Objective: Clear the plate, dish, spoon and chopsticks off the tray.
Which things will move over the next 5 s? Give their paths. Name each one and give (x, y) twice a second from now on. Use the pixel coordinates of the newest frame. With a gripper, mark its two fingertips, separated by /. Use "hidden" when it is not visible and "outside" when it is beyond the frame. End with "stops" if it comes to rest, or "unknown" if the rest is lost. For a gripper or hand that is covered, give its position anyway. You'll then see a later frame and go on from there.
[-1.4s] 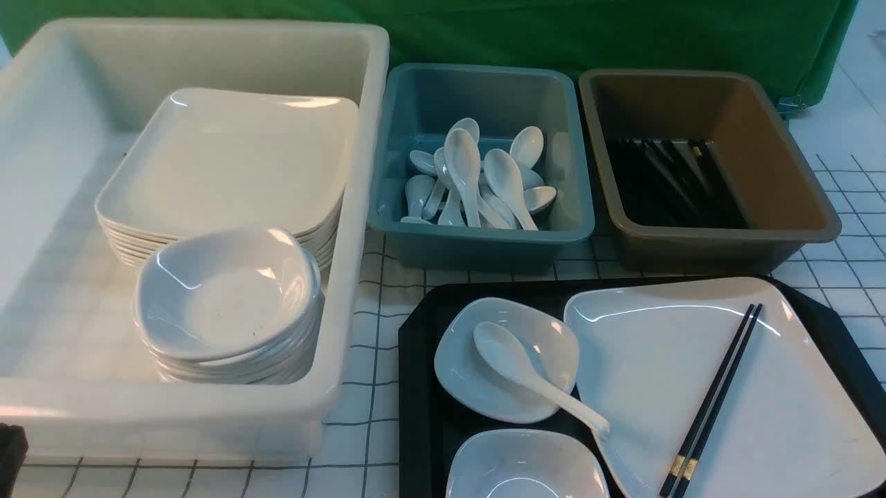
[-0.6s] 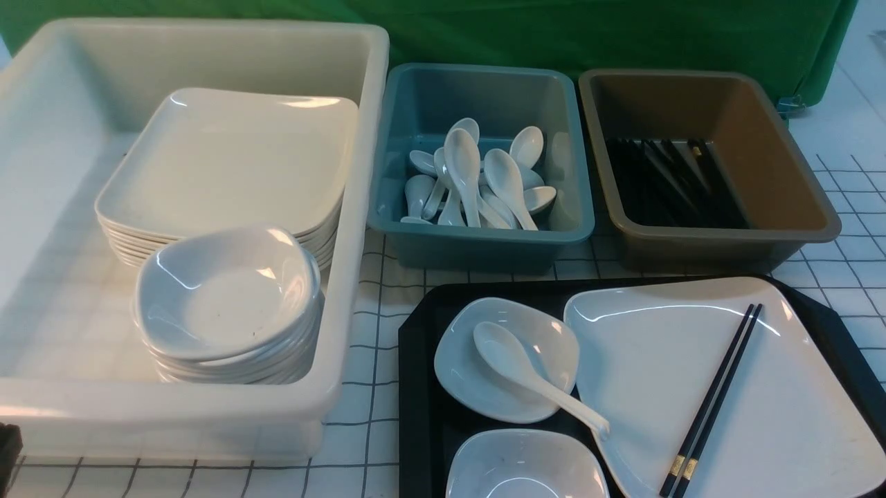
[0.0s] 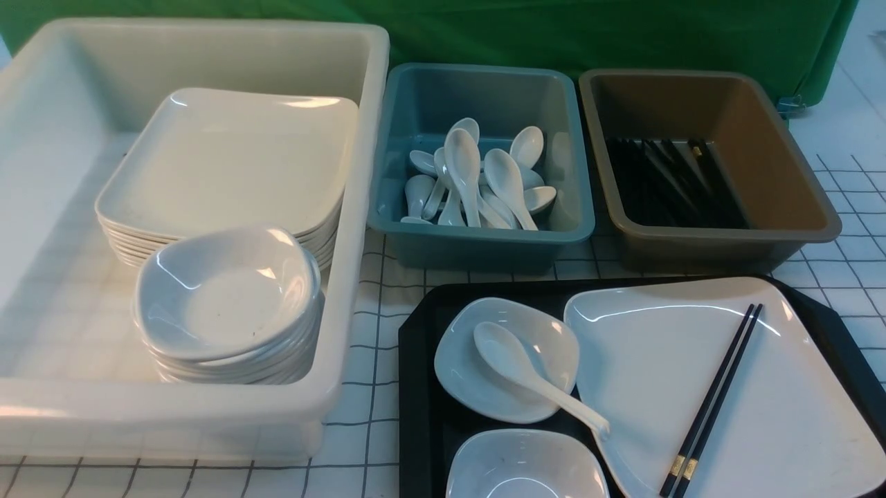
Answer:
black chopsticks: (712, 404) (712, 404) (712, 404) (712, 404) (712, 404) (723, 404) (757, 390) (795, 316) (775, 132) (707, 98) (694, 170)
robot's left gripper: outside outside outside (153, 255)/(153, 255) (395, 434)/(395, 434) (426, 464)/(426, 464) (446, 442)/(446, 442) (599, 287)/(599, 287) (628, 194)/(628, 194) (509, 199)/(509, 199) (541, 306)/(541, 306)
robot's right gripper: outside outside outside (810, 365)/(810, 365) (706, 371)/(762, 382) (692, 398)/(740, 406) (720, 409)/(734, 410) (781, 329)/(795, 330) (772, 95)/(785, 97) (691, 93)/(703, 95) (726, 128)/(733, 128)

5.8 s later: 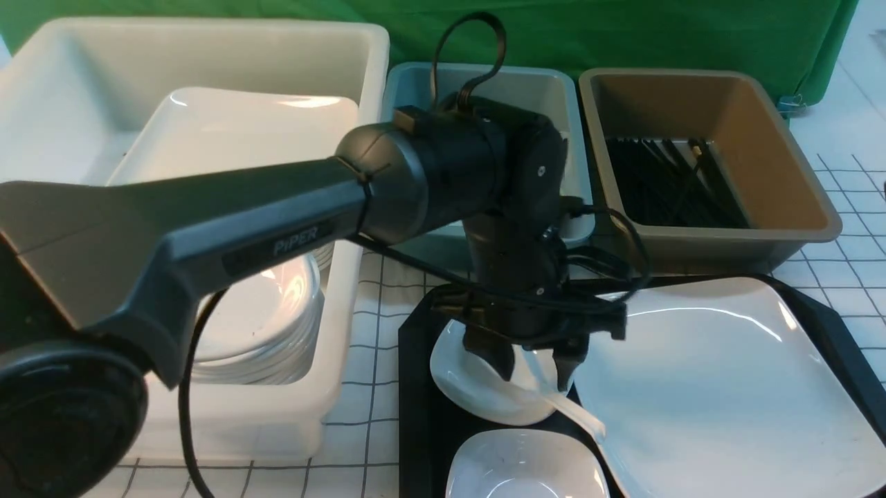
white soup spoon: (530, 376) (530, 376) (533, 359) (535, 342) (524, 234) (490, 122) (468, 176) hidden hidden (468, 176) (468, 176)
small white dish: (527, 481) (527, 481) (527, 481) (527, 481) (527, 481) (527, 481) (527, 481) (527, 481) (527, 481) (527, 481) (423, 355)
robot's left gripper: (519, 369)/(567, 375) (515, 381)/(566, 373) (510, 392)/(551, 386) (510, 396)/(527, 395) (524, 223)/(541, 220) (501, 98)/(519, 95) (463, 128)/(504, 124) (516, 395)/(517, 396) (461, 422)/(503, 456) (463, 459)/(503, 490) (472, 468)/(487, 480)
robot's right gripper: outside outside outside outside (809, 277)/(809, 277) (752, 319)/(752, 319) (743, 308)/(743, 308) (835, 326)/(835, 326) (825, 320)/(825, 320) (816, 326)/(816, 326) (813, 320)/(815, 319)

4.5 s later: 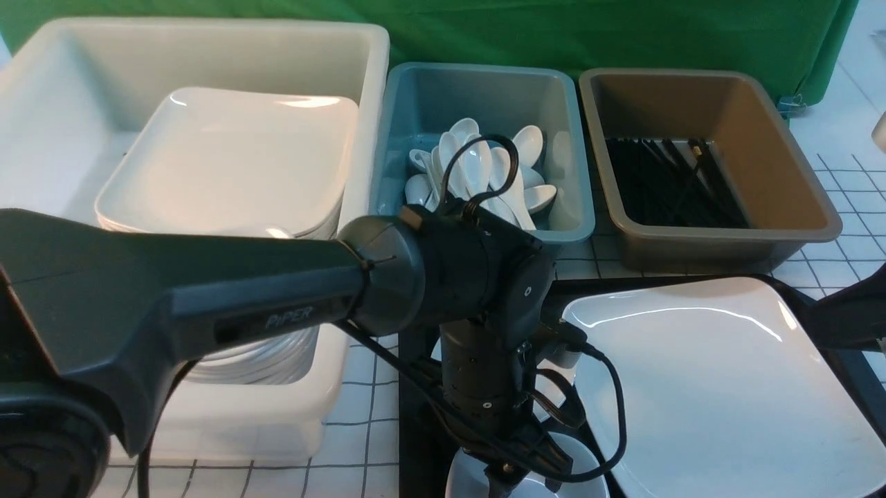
small white dish: (527, 481) (423, 355) (319, 228) (250, 182) (233, 255) (225, 286) stops
small white dish: (504, 362) (504, 362) (504, 362) (504, 362) (504, 362) (504, 362) (504, 362) (504, 362) (509, 284) (495, 210) (393, 237)
robot's left gripper: (463, 459)/(503, 490) (472, 468)/(487, 480) (465, 238)/(470, 239) (89, 202)/(93, 200) (111, 281)/(134, 264) (32, 181)/(78, 172) (512, 346)/(520, 354) (525, 398)/(553, 457) (536, 399)/(539, 408) (526, 149)/(530, 152) (263, 207)/(267, 209)
robot's right gripper: (816, 326)/(816, 326) (813, 320)/(815, 319) (807, 256)/(808, 254) (584, 263)/(586, 260) (477, 192)/(479, 190) (658, 183)/(660, 181) (882, 237)/(884, 236) outside outside (876, 235)/(878, 234) (692, 157)/(692, 156)

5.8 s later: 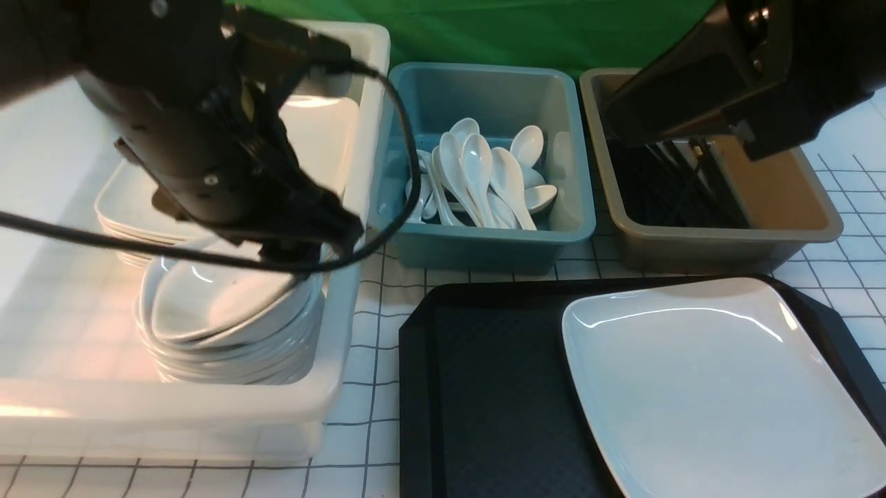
large white square plate: (723, 393) (723, 393) (723, 393) (723, 393) (723, 397) (709, 388) (676, 351) (626, 300) (602, 220) (459, 178) (316, 136)
robot's left gripper: (252, 230)/(309, 256) (406, 205)/(420, 212) (588, 291)/(610, 301) (567, 302)/(620, 325) (573, 315)/(610, 329) (578, 308)/(588, 313) (596, 210)/(600, 212) (585, 138)/(589, 140) (542, 48)/(547, 50) outside outside
robot's right gripper: (622, 122)/(623, 121) (747, 77)/(748, 77) outside outside outside outside outside outside outside (839, 85)/(839, 84) outside

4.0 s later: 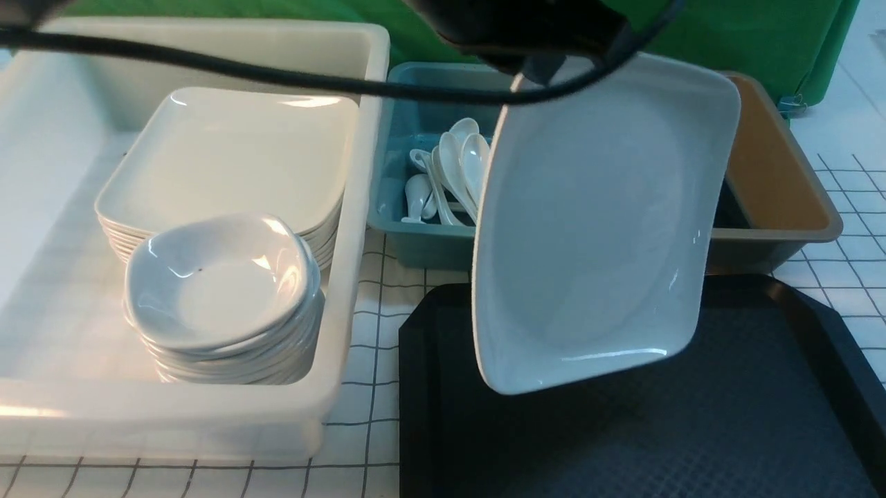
large white square plate: (602, 220) (459, 178) (316, 136) (173, 94) (197, 122) (220, 151) (230, 162) stops
robot's left gripper: (542, 48)/(547, 50) outside outside (12, 48)/(14, 44) (60, 102)/(63, 99) (58, 165)/(85, 145) (46, 119)/(76, 104) outside outside outside outside
robot's right gripper: outside (839, 85)/(839, 84) outside (498, 21)/(499, 20) (468, 34)/(469, 33) (468, 34)/(469, 34) (489, 11)/(490, 10) outside outside outside outside

